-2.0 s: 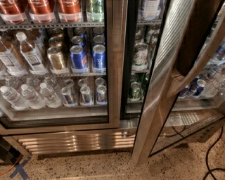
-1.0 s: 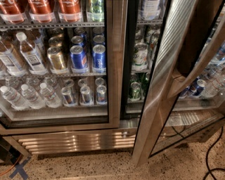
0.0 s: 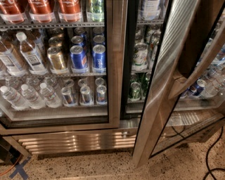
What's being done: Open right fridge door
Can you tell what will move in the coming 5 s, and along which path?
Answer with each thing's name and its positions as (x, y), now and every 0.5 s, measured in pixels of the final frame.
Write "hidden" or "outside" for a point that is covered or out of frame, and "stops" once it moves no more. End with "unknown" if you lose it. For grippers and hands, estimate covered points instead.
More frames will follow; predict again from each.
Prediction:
steel-framed glass fridge door: (187, 78) (188, 79) (188, 79) (188, 80) (188, 80) (189, 80) (189, 81) (189, 81) (190, 82) (190, 83) (191, 84)

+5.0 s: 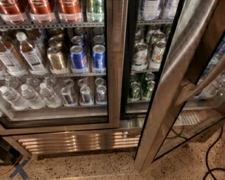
steel-framed glass fridge door: (191, 84) (191, 85) (192, 87) (193, 88) (194, 91) (196, 96) (197, 104) (197, 112) (198, 120) (198, 130) (202, 145)

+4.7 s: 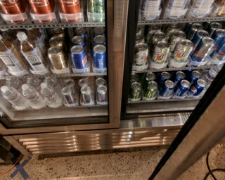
steel-framed glass fridge door: (199, 134) (204, 150) (207, 155) (201, 147) (198, 128) (200, 133) (205, 155) (205, 155) (206, 155) stops

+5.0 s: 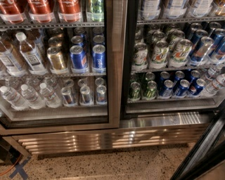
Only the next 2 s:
steel-framed glass fridge door: (207, 155) (209, 155) (212, 155) (216, 152) (221, 149)

